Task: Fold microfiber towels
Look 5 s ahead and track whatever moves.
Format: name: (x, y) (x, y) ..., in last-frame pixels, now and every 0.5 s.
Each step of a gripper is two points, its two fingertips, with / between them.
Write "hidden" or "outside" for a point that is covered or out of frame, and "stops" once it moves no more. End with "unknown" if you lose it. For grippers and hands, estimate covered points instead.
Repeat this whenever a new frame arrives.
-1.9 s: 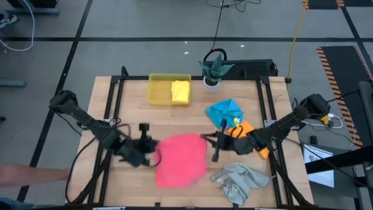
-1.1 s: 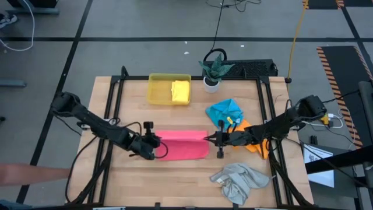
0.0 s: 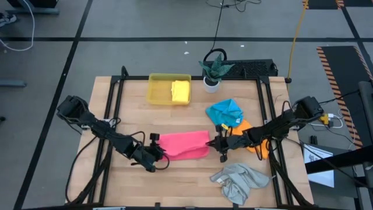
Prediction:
pink microfiber towel: (183, 145) (185, 145) (185, 145) (184, 144) (183, 144) (181, 143) (181, 143) (181, 143) (180, 143) (173, 142) (170, 141)
robot's left gripper: (166, 151)/(166, 154) (167, 153)/(166, 156) (165, 151)/(165, 153) (159, 147)/(159, 147) (169, 145)/(169, 146) (167, 144)/(167, 144) (168, 155)/(168, 155) (171, 147)/(168, 153) (165, 138)/(165, 139) (153, 141)/(152, 143) (145, 137)/(144, 140)
robot's right gripper: (206, 144)/(206, 144) (208, 147)/(208, 147) (209, 149)/(209, 149) (210, 153)/(209, 147) (207, 158)/(205, 151) (208, 160)/(207, 154) (205, 161)/(204, 155) (205, 161)/(204, 155) (208, 159)/(207, 153) (204, 157)/(204, 150) (194, 153)/(194, 149)

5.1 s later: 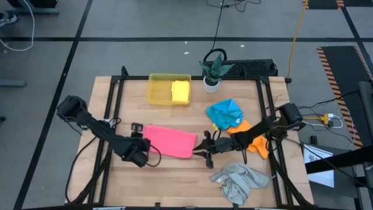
robot's left gripper: (141, 135)/(141, 138) (153, 134)/(153, 137) (151, 133)/(152, 136) (167, 139)/(167, 142) (175, 142)/(175, 145) (191, 148)/(191, 151) (187, 139)/(187, 142) stops
robot's right gripper: (193, 153)/(192, 150) (189, 152)/(189, 152) (195, 145)/(195, 145) (190, 148)/(190, 148) (194, 137)/(194, 137) (199, 155)/(198, 152) (196, 148)/(194, 143) (193, 146)/(192, 141) (196, 145)/(193, 141) (197, 144)/(194, 140) (192, 141)/(190, 137)

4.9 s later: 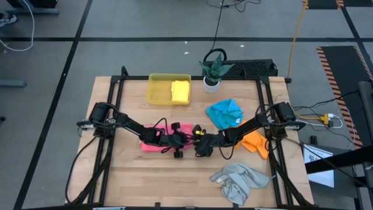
robot's left gripper: (188, 139)/(188, 142) (184, 137)/(184, 140) (183, 137)/(184, 140) (183, 138)/(183, 141) (183, 144)/(183, 147) (183, 144)/(183, 147) (183, 144)/(184, 147) (183, 144)/(184, 147) (183, 144)/(184, 147) (183, 142)/(183, 145) (185, 146)/(185, 149)
robot's right gripper: (194, 141)/(191, 137) (191, 141)/(189, 137) (192, 144)/(189, 141) (189, 144)/(187, 139) (192, 150)/(190, 145) (196, 152)/(193, 149) (189, 149)/(187, 145) (189, 156)/(187, 151) (196, 156)/(194, 152) (196, 155)/(196, 155) (194, 151)/(194, 151)

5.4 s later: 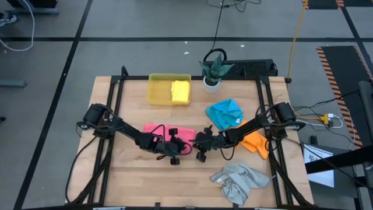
robot's left gripper: (186, 144)/(186, 147) (186, 144)/(186, 147) (186, 144)/(186, 147) (186, 144)/(186, 147) (186, 145)/(186, 148) (186, 145)/(186, 148) (186, 145)/(186, 148) (186, 147)/(186, 150) (187, 147)/(187, 150) (189, 148)/(189, 151) (187, 153)/(187, 156)
robot's right gripper: (194, 143)/(194, 143) (188, 148)/(188, 148) (186, 156)/(186, 156) (188, 156)/(188, 156) (193, 151)/(193, 151) (190, 151)/(190, 151) (186, 153)/(186, 153) (187, 155)/(187, 155) (190, 163)/(190, 163) (189, 145)/(189, 145) (195, 137)/(195, 137)

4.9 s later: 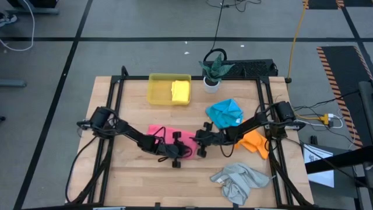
pink microfiber towel: (171, 142) (175, 139) (174, 136) (174, 140) (173, 141) (175, 139) (176, 139) (182, 140) (184, 141) stops
robot's left gripper: (188, 150)/(188, 153) (177, 139)/(178, 142) (154, 122)/(155, 124) (157, 132)/(159, 134) (153, 130)/(155, 132) (154, 142)/(155, 145) (158, 142)/(159, 145) (162, 166)/(161, 170) (171, 163)/(171, 167) (178, 167)/(176, 173) (174, 162)/(172, 168)
robot's right gripper: (194, 138)/(194, 138) (194, 142)/(194, 142) (195, 140)/(195, 140) (198, 119)/(198, 119) (193, 145)/(193, 145) (197, 121)/(197, 121) (188, 140)/(188, 140) (193, 129)/(193, 129) (191, 160)/(191, 160) (193, 169)/(191, 163) (193, 165)/(193, 164)

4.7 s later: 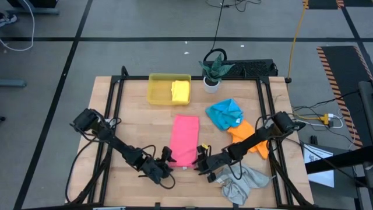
pink microfiber towel: (184, 141) (184, 148) (183, 157) (184, 155) (184, 148) (184, 146) (185, 142) (185, 137) (186, 133) stops
robot's left gripper: (176, 161)/(172, 169) (172, 168)/(171, 169) (171, 185)/(171, 186) (178, 157)/(178, 157) (174, 141)/(174, 142) (175, 145)/(175, 146) (174, 132)/(174, 133) (173, 128)/(173, 128) (176, 123)/(176, 124) (180, 121)/(181, 122) (181, 123)/(182, 124)
robot's right gripper: (194, 169)/(192, 164) (193, 165)/(193, 164) (195, 182)/(195, 182) (193, 155)/(193, 155) (195, 140)/(195, 140) (193, 144)/(193, 144) (193, 130)/(193, 130) (194, 127)/(194, 127) (200, 128)/(201, 125) (196, 136)/(199, 131) (192, 127)/(194, 121)

